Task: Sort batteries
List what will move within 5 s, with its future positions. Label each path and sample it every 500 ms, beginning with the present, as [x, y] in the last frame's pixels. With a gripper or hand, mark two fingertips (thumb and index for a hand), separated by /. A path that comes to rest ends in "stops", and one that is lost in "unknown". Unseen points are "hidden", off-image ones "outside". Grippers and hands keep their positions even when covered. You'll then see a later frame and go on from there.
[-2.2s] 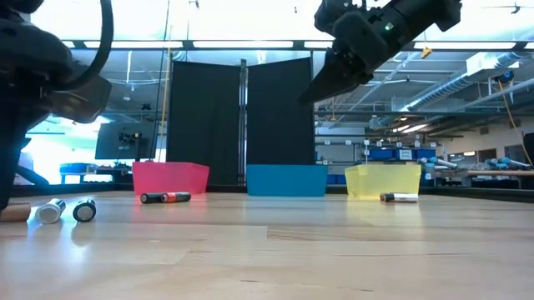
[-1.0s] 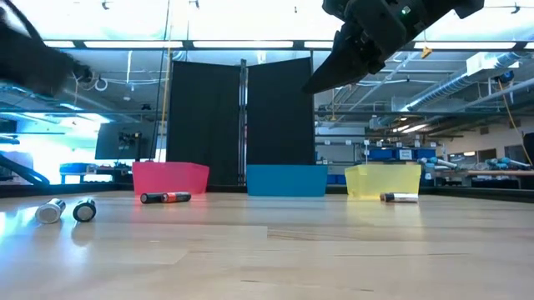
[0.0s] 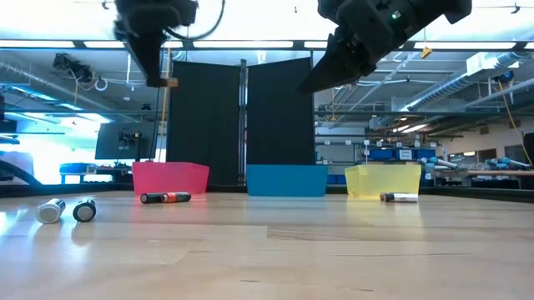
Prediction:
robot's left gripper: [155, 86]/[156, 86] [175, 108]/[177, 109] [178, 153]/[180, 153] [179, 180]/[181, 180] [177, 187]/[179, 188] [179, 172]/[183, 174] [197, 142]/[202, 143] [204, 127]/[208, 126] stops
robot's right gripper: [300, 92]/[300, 92] [295, 100]/[295, 100] [292, 109]/[293, 109] [293, 109]/[293, 109] [294, 111]/[294, 111] [294, 111]/[294, 111] [311, 107]/[312, 107] [454, 73]/[442, 87] outside outside outside

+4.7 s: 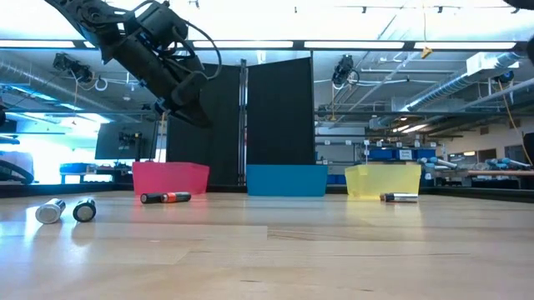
robot's right gripper: outside outside outside outside [494, 190]/[472, 182] [363, 116]/[367, 120] [368, 151]/[375, 150] [370, 186]/[376, 184] [369, 190]/[375, 188] [368, 159]/[375, 158] [352, 129]/[352, 130]

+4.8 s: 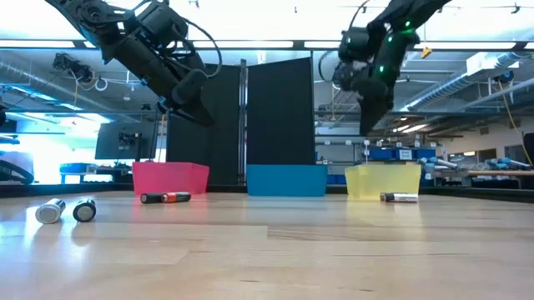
copper and black battery: [158, 198] [158, 198] [158, 198] [158, 198] [158, 198] [156, 198] [149, 196] [179, 130] [179, 155] hidden hidden
robot's left gripper: [208, 125]/[212, 124] [209, 127]/[212, 126] [178, 145]/[179, 145] [144, 158]/[146, 156] [145, 188]/[152, 189] [142, 200]/[151, 203] [131, 196]/[133, 197] [168, 132]/[170, 132] [171, 155]/[173, 155] [173, 180]/[175, 180] [179, 185]/[180, 185]
robot's right gripper: [362, 135]/[363, 135] [334, 124]/[335, 125] [321, 123]/[322, 125] [317, 118]/[317, 119] stops

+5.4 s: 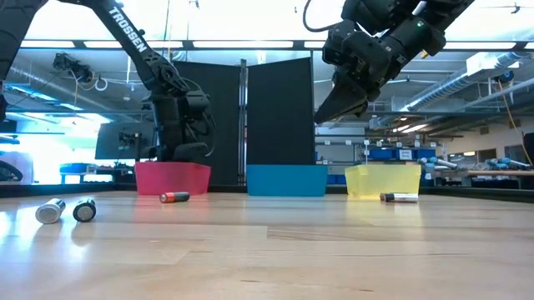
black and red battery: [85, 210] [85, 210] [85, 210] [85, 210] [85, 210] [85, 210] [85, 210] [92, 209] [97, 209] stops
robot's left gripper: [176, 185]/[181, 186] [177, 156]/[182, 158] [202, 111]/[205, 111] [205, 126]/[208, 125] [167, 135]/[166, 133] [105, 146]/[90, 141] [108, 186]/[74, 182] [126, 197]/[91, 199] [138, 192]/[102, 199] [135, 190]/[99, 199] [128, 215]/[94, 223]
robot's right gripper: [317, 119]/[317, 120] [317, 119]/[317, 120] [317, 119]/[317, 120] [318, 113]/[318, 115] [317, 108]/[317, 113] stops

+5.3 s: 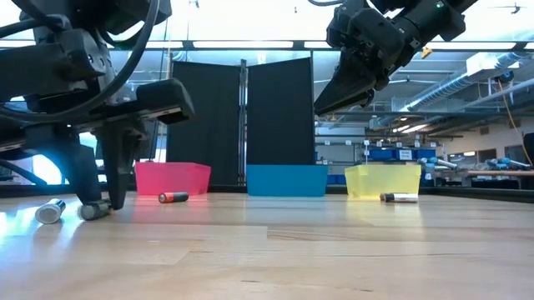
black and red battery: [97, 209] [165, 170] [234, 131] [273, 140] hidden hidden hidden hidden hidden hidden hidden
human hand: outside outside outside outside [3, 27]/[60, 83] [6, 46]/[54, 93] [27, 80]/[68, 112] [46, 102]/[86, 125] outside outside outside
robot's left gripper: [115, 219]/[95, 223] [133, 196]/[125, 198] [223, 135]/[221, 136] [265, 143]/[265, 144] [270, 178]/[270, 179] [270, 179]/[270, 180] [263, 187]/[263, 187] [270, 172]/[272, 173] [290, 135]/[291, 135] [293, 102]/[294, 102] [251, 64]/[251, 63]
robot's right gripper: [318, 107]/[318, 112] [318, 107]/[318, 112] [331, 121]/[331, 123] [333, 129]/[333, 129] [344, 148]/[344, 148] [342, 146]/[342, 146] [341, 147]/[341, 148] [340, 148]/[340, 148] [347, 152]/[348, 152] [360, 171]/[360, 171] [397, 165]/[394, 165]

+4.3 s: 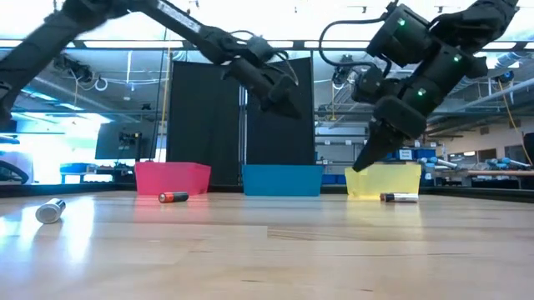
silver and black battery: [401, 197] [401, 197] [401, 197] [398, 194] [383, 174] hidden hidden hidden hidden hidden hidden
robot's left gripper: [299, 116]/[299, 116] [268, 76]/[268, 76] [236, 67]/[236, 67] [234, 73]/[234, 72] stops
robot's right gripper: [356, 169]/[356, 169] [383, 166]/[383, 166] [404, 168]/[400, 169] [401, 196]/[397, 193] [398, 194]/[397, 193] [354, 139]/[356, 139] [370, 156]/[372, 157] [375, 187]/[379, 187] [372, 165]/[380, 165] [384, 124]/[384, 124] [425, 101]/[426, 102]

